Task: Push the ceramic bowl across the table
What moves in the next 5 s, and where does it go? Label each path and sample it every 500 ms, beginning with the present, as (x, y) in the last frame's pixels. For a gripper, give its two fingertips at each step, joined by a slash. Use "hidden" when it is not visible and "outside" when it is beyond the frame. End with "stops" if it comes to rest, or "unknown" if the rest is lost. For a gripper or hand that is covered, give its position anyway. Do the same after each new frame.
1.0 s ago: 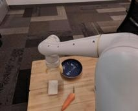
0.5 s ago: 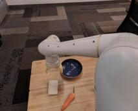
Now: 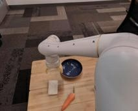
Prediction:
robot's right gripper: (48, 73)/(62, 71) (48, 73)/(62, 71) (48, 73)/(62, 71) (48, 73)/(62, 71) (48, 73)/(62, 71) (48, 73)/(62, 71) (48, 73)/(62, 71) (48, 73)/(62, 71) (52, 74)/(65, 74) (57, 78)/(70, 79) (60, 82)/(73, 83)

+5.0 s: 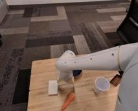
dark blue ceramic bowl: (71, 68) (71, 68) (71, 67) (72, 64) (72, 61) (72, 60) (72, 60) (72, 60) (72, 60) (73, 59) (73, 55)
robot's right gripper: (60, 82)/(73, 83) (64, 83)/(77, 82) (67, 79)/(80, 78) (67, 72)/(78, 70) (70, 67)/(82, 66) (69, 68)/(80, 66) (69, 68)/(80, 66) (69, 69)/(81, 67) (69, 71)/(80, 70) (70, 66)/(81, 64) (72, 56)/(82, 54)

